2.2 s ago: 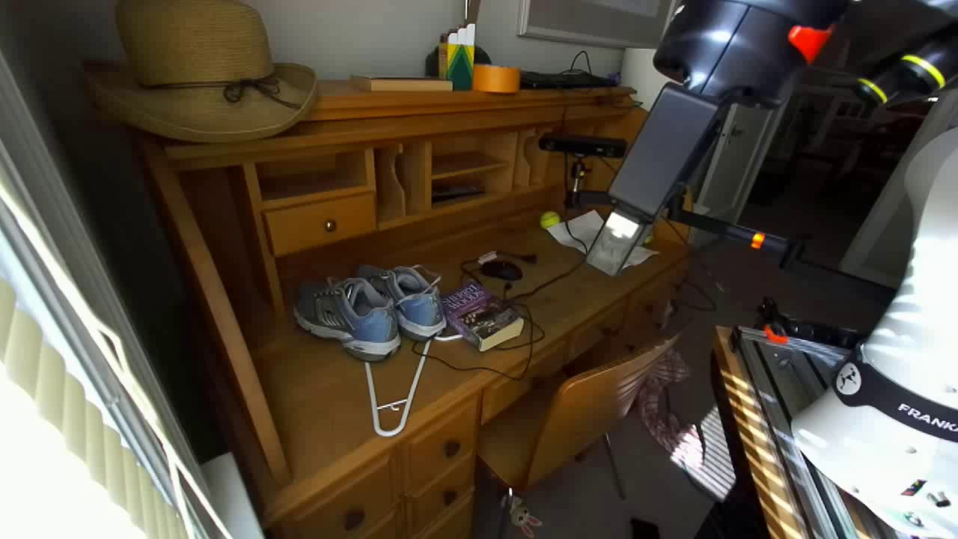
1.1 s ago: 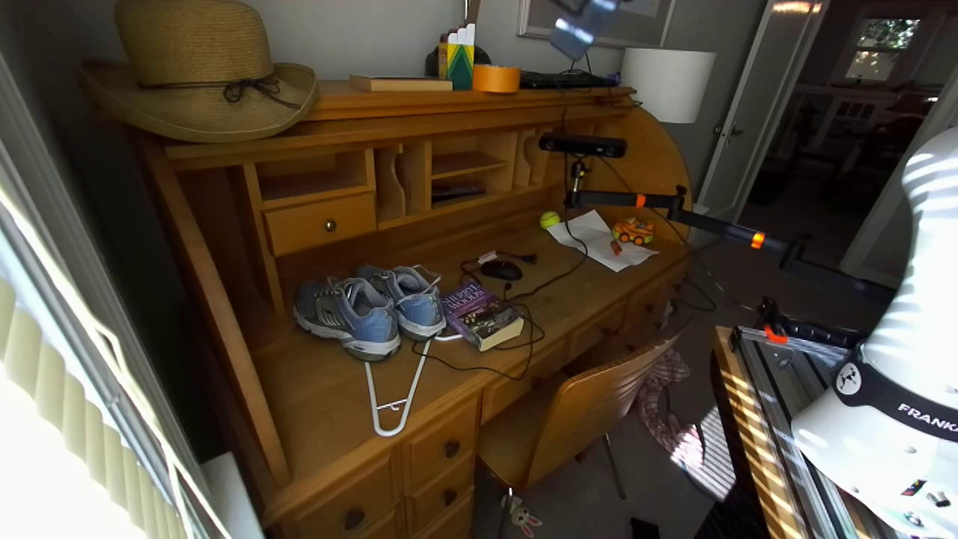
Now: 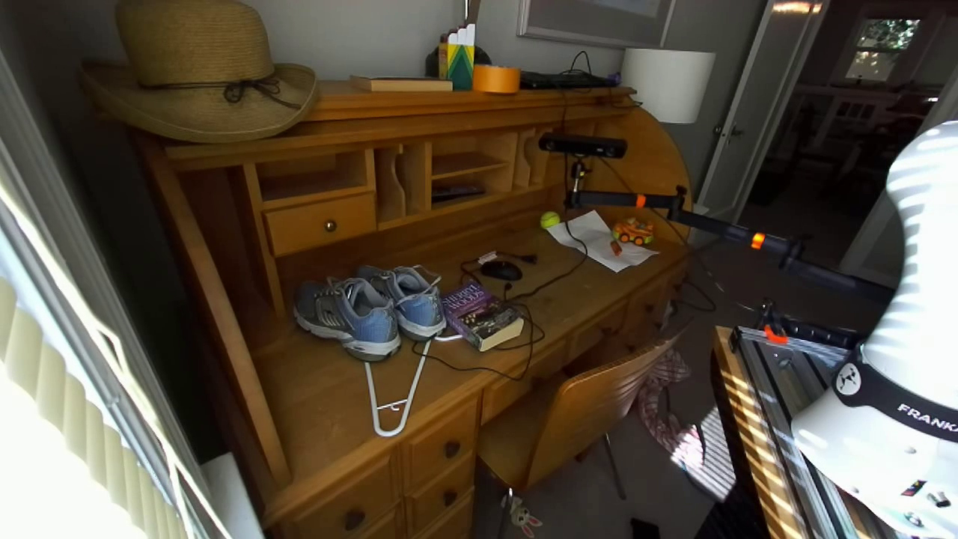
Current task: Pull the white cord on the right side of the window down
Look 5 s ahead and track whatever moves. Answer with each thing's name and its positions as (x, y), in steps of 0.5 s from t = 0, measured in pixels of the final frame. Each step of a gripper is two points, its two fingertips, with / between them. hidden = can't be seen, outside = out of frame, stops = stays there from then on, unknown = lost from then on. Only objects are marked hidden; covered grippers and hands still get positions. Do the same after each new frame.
white pull cord: (120, 364) (120, 364) (120, 364) (120, 364) (120, 364) (120, 364) (120, 364) (119, 361) (121, 340) (141, 299) (180, 272)
cream window blinds: (63, 431) (63, 431) (63, 431) (63, 431) (63, 431) (63, 431) (63, 431) (63, 431) (63, 431) (61, 431) (45, 461)

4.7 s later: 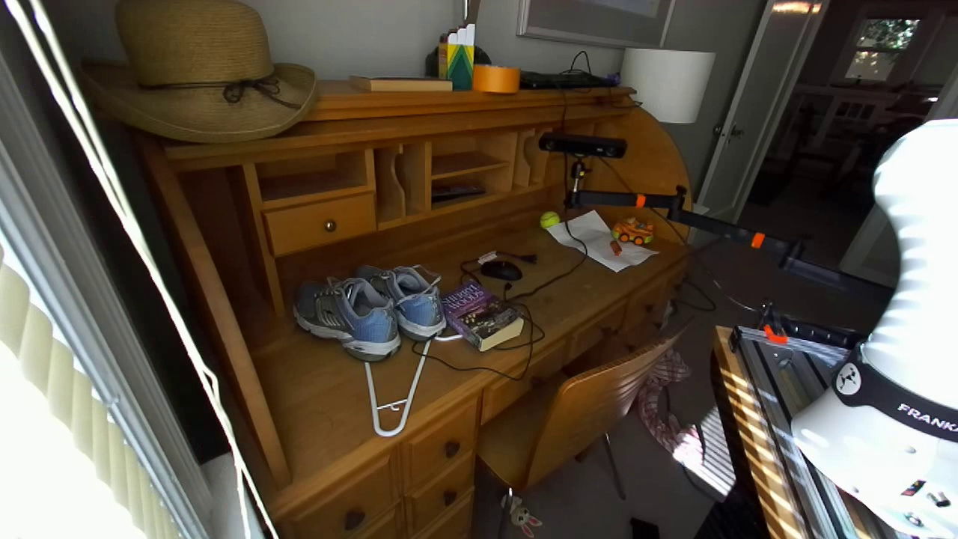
white pull cord: (156, 280) (202, 266) (262, 269) (329, 269) (343, 269) (318, 269) (338, 267) (361, 265) (385, 262) (390, 278) (391, 292)
cream window blinds: (60, 431) (32, 487) (35, 475) (27, 468) (19, 464) (19, 461) hidden hidden hidden hidden hidden
gripper: outside outside outside outside outside outside outside (287, 133)/(287, 133) (347, 239)/(347, 240) (384, 306)/(384, 307) (400, 332)/(401, 334)

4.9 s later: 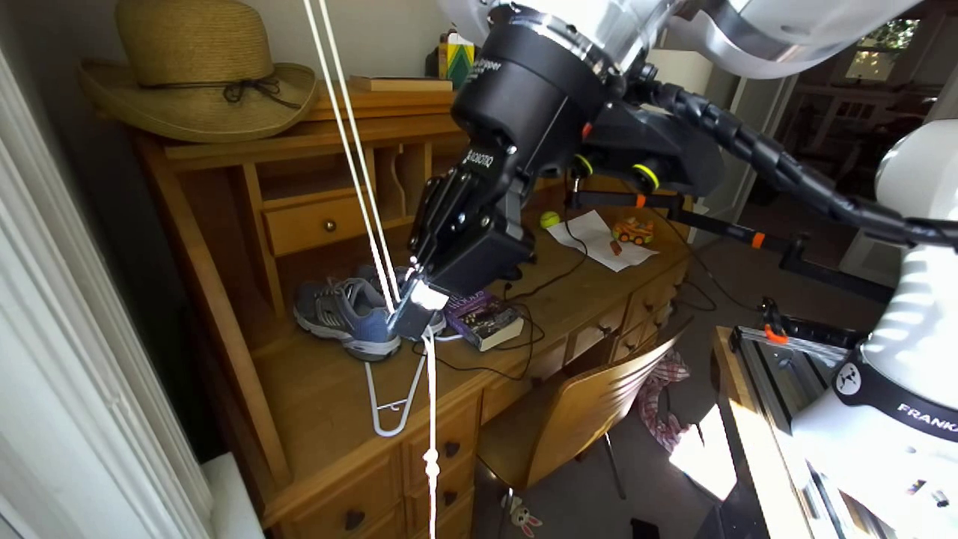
white pull cord: (394, 292) (370, 292) (339, 294) (310, 297) (309, 300) (304, 304) (288, 305) (239, 300) (191, 295) (148, 299) (120, 321)
gripper: (400, 331)/(400, 332) (388, 326)/(388, 327) (345, 333)/(345, 335) (338, 371)/(338, 372) (345, 393)/(345, 394) (351, 419)/(351, 420) (354, 441)/(354, 442) (357, 464)/(357, 466) (453, 489)/(462, 525) (439, 462)/(446, 529) (456, 372)/(442, 432)

